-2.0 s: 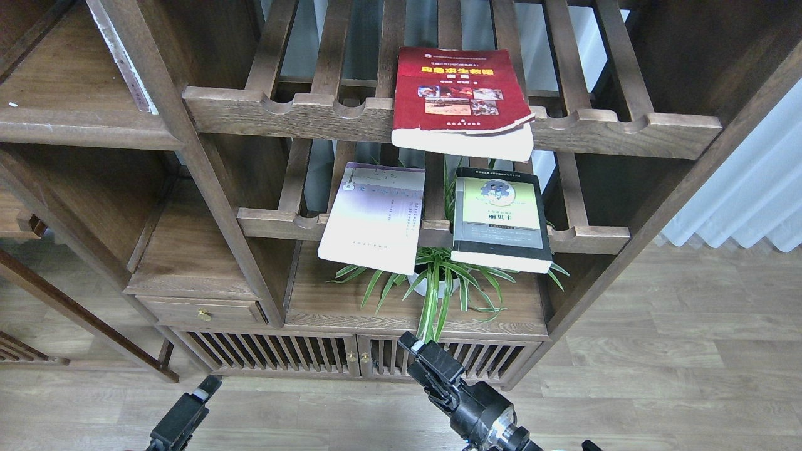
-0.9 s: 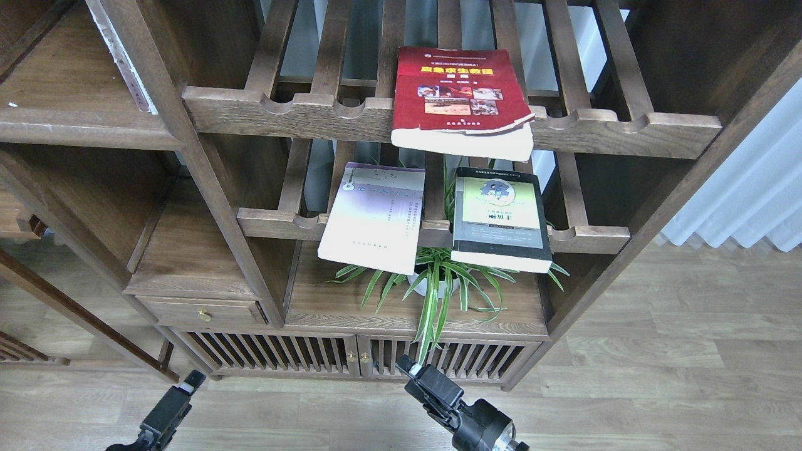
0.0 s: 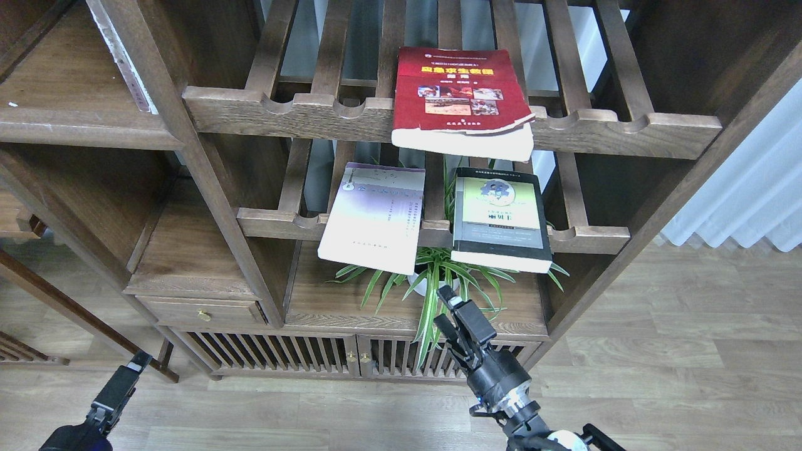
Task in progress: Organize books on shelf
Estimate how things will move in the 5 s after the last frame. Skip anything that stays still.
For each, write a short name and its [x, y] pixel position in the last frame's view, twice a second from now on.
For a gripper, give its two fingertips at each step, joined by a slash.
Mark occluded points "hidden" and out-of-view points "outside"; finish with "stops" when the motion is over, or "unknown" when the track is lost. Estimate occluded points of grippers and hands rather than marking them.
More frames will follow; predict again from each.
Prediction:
green and black book: [500, 218] [500, 218] [500, 218] [500, 218] [499, 219] [494, 244] [475, 288] [425, 343] [386, 378] [357, 396] [344, 405]
left gripper: [143, 356]/[138, 370] [134, 355]/[129, 368] [120, 348]/[115, 362] [109, 347]/[104, 361] [108, 348]/[102, 362] [103, 353]/[98, 367] [115, 370]/[109, 383] [156, 377]/[150, 389] [189, 374]/[184, 388] [247, 372]/[243, 392] [305, 385]/[297, 404]
right gripper: [444, 291]/[440, 321] [471, 249]/[461, 278] [490, 233]/[482, 264] [495, 231]/[491, 259] [494, 233]/[493, 257] [489, 264]/[488, 288] [471, 315]/[471, 339] [425, 363]/[427, 385] [390, 396]/[395, 416] [363, 421]/[370, 438] [351, 437]/[359, 449]

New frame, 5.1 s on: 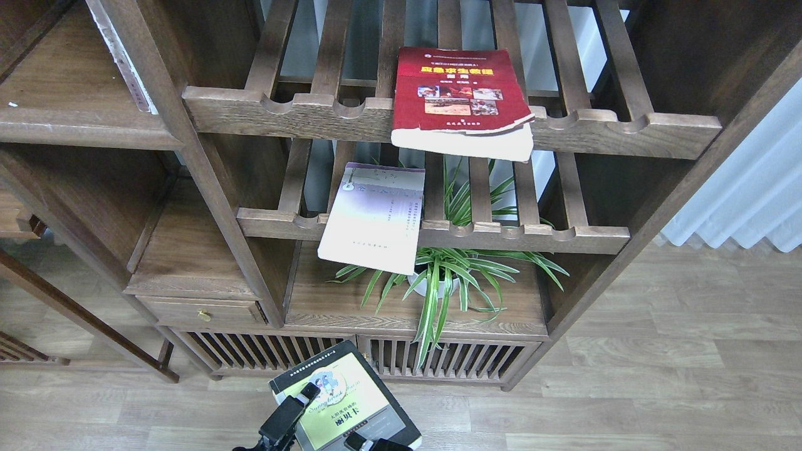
green and black book: [343, 406] [346, 406] [324, 402] [273, 387] [202, 362] [56, 289] [12, 222] hidden hidden hidden hidden
left gripper: [313, 388]/[305, 406] [317, 388]/[309, 405] [295, 387]/[286, 402] [244, 370]/[236, 386] [170, 343]/[162, 359] [13, 281]/[6, 297] outside outside outside outside outside
right gripper: [351, 438]/[358, 450] [354, 437]/[360, 450] [361, 430]/[366, 445] [372, 411]/[374, 436] [381, 394]/[382, 428] stops

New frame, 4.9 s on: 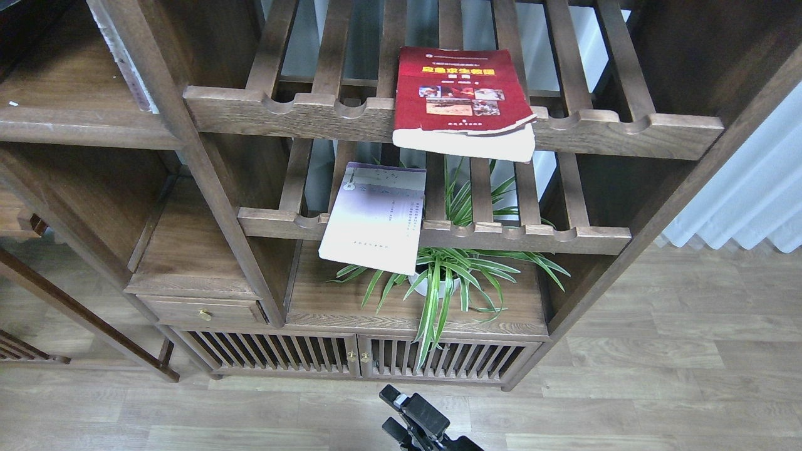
green and black book: hidden [52, 3] [65, 20] [63, 39] [69, 43] stops
right gripper: [385, 390]/[386, 423] [385, 388]/[386, 422] [382, 387]/[384, 420] [386, 384]/[386, 417] [393, 376]/[392, 409] [410, 358]/[407, 390] [424, 319]/[414, 349] [474, 247]/[452, 273] [474, 196]/[447, 220] [445, 163]/[422, 181] [430, 143]/[413, 166]

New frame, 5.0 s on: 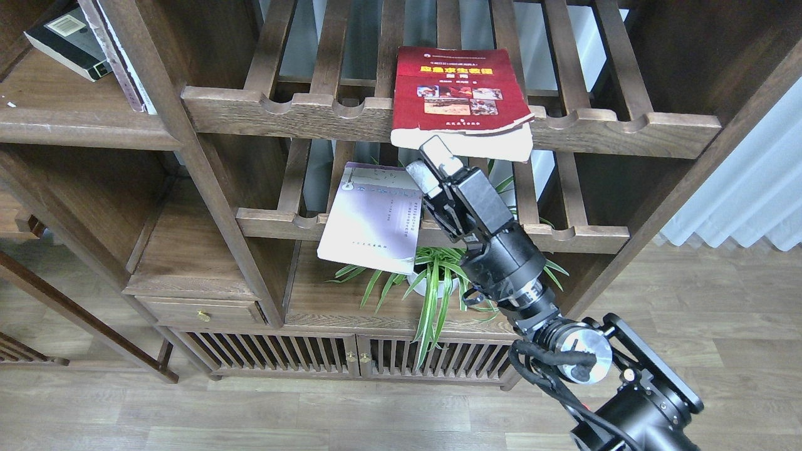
red book: [460, 103] [460, 103] [460, 103] [461, 101] [464, 92] [482, 133] [543, 229] [579, 281] [567, 319] [496, 329] [453, 330]
left gripper: outside outside outside outside outside outside outside outside [33, 257]/[29, 278] [139, 303]/[134, 327] [196, 326]/[194, 354]
right gripper: [430, 144]/[412, 167] [431, 125]/[419, 153] [466, 106]/[461, 147] [471, 108]/[472, 140] [475, 118]/[476, 148] [495, 189]/[496, 218] [580, 275]/[577, 301] [616, 311]/[615, 337] [601, 343]/[601, 368] [532, 350]/[533, 374] [489, 348]/[491, 372]

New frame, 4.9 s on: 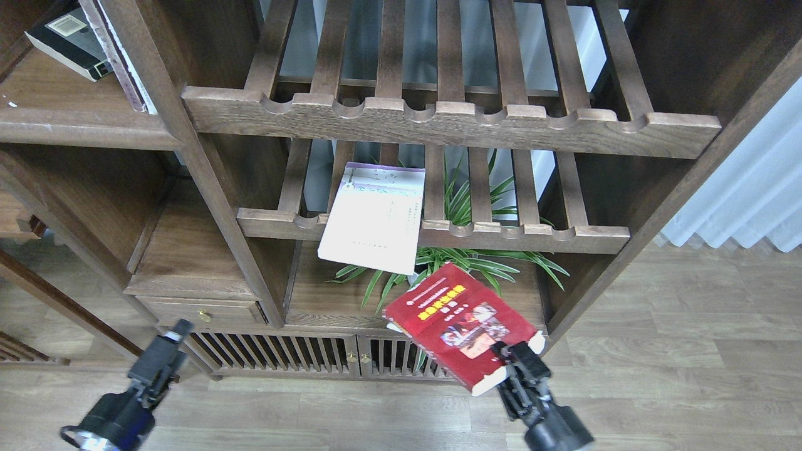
red book: [462, 328] [409, 338] [381, 351] [374, 358] [370, 365] [368, 373] [286, 381] [185, 369] [56, 308] [15, 214] [4, 84]
left gripper: [186, 324]/[183, 352] [248, 336]/[248, 366] [311, 356]/[314, 387] [325, 357]/[326, 386] [332, 352]/[328, 378] [338, 354]/[331, 376] [259, 365]/[251, 384] [186, 367]/[178, 385] outside outside outside
right gripper: [497, 347]/[500, 371] [445, 355]/[447, 378] [420, 366]/[423, 389] [414, 371]/[417, 394] [409, 376]/[413, 399] [406, 380]/[411, 403] [406, 375]/[405, 401] stops

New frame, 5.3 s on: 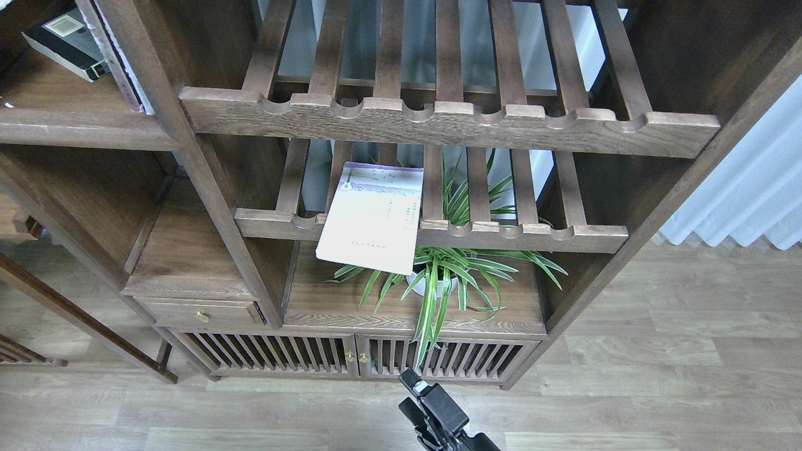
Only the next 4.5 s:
red book: [2, 3] hidden [32, 5] [68, 20] [67, 49] [64, 57] [61, 66] stops
right gripper: [406, 375]/[403, 403] [405, 376]/[403, 405] [404, 376]/[402, 405] [406, 375]/[403, 405] [406, 375]/[403, 405] [406, 375]/[403, 405] [406, 374]/[404, 404] [407, 373]/[405, 403] [408, 367]/[405, 396] [410, 344]/[409, 372]

